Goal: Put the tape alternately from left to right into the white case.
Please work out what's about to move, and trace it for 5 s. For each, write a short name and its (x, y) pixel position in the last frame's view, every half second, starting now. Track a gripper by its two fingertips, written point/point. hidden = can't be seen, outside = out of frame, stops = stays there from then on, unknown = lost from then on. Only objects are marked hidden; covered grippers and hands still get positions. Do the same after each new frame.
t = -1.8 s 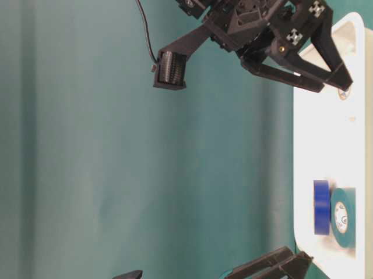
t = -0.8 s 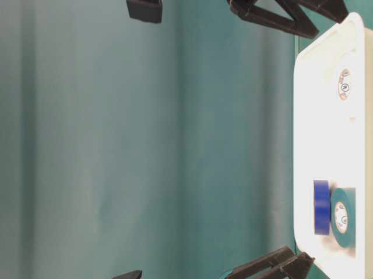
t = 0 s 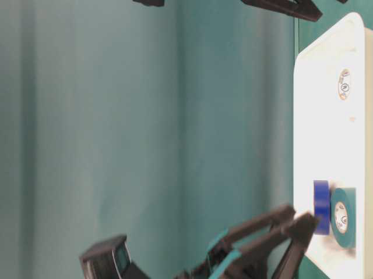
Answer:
yellow tape roll: hidden hidden hidden hidden hidden hidden hidden hidden hidden (321, 62) (288, 79)
robot's left gripper: (286, 212)/(307, 222) (310, 142)/(340, 142) (322, 96)/(336, 72) (356, 70)/(364, 23) outside outside outside outside (354, 58)/(357, 42) (299, 79)/(301, 68) (266, 94)/(267, 84)
robot's right gripper: (340, 2)/(321, 14) outside/(321, 7) outside/(321, 9) outside/(319, 10) outside/(320, 10) outside/(322, 8) outside/(324, 6) outside/(324, 6) outside/(327, 3) stops

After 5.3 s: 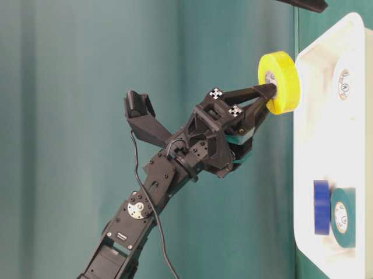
yellow tape roll: (279, 83) (297, 91) (314, 99) (325, 104) stops
robot's left gripper: (266, 97)/(268, 88) (284, 108)/(285, 99) (283, 113)/(293, 84) (278, 115)/(289, 87) (282, 100)/(296, 73) (292, 107)/(312, 88) (296, 148)/(318, 141) (281, 208)/(299, 220) (281, 264)/outside (281, 273)/outside (277, 277)/outside
robot's right gripper: outside/(327, 4) outside/(326, 4) outside/(326, 4) outside/(327, 4) outside/(326, 4) outside/(327, 3) outside/(330, 0) outside/(327, 0) outside/(326, 2) outside outside

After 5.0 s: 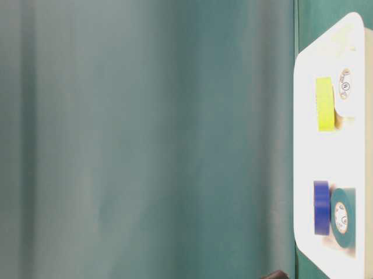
red tape roll: hidden hidden hidden hidden hidden hidden hidden hidden hidden (330, 123) (320, 145)
robot's left gripper: (278, 277)/outside (276, 277)/outside outside outside outside outside outside outside outside outside outside
robot's right gripper: outside outside outside outside outside outside outside outside outside (317, 122)/(313, 122) (298, 155)/(296, 153)

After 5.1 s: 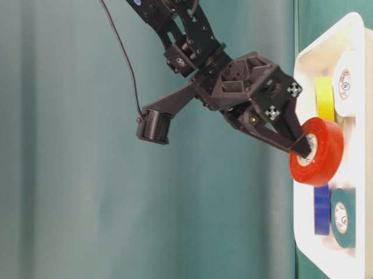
red tape roll: (316, 152) (318, 153) (347, 153) stops
robot's right gripper: (300, 157)/(298, 155) (301, 157)/(298, 156) (308, 162)/(292, 152) (326, 149)/(306, 142) outside/(340, 119) outside/(372, 99) stops

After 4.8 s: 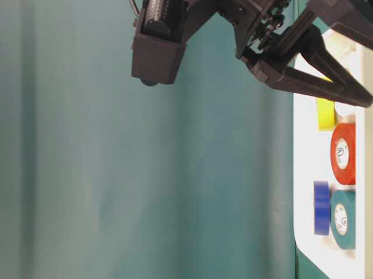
black tape roll: hidden hidden hidden hidden (343, 278) (296, 220) (289, 173) (287, 163) (302, 157) (321, 157) (328, 157)
robot's left gripper: outside outside outside outside outside (275, 210)/(281, 212) (273, 174)/(279, 173) (273, 165)/(279, 162) (267, 168)/(286, 156) (260, 171)/(280, 164) (277, 170)/(307, 176)

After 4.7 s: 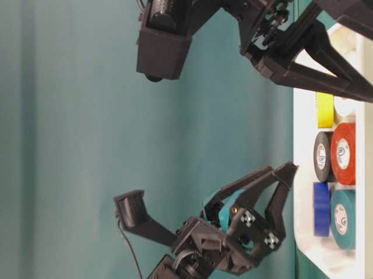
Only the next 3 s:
robot's left gripper: (265, 170)/(288, 167) (288, 178)/(322, 191) (315, 202)/(360, 234) (316, 212)/(361, 245) (299, 220)/(339, 255) (280, 254)/outside outside
robot's right gripper: outside outside outside outside outside/(370, 91) (359, 61)/(326, 83) (338, 37)/(309, 63)

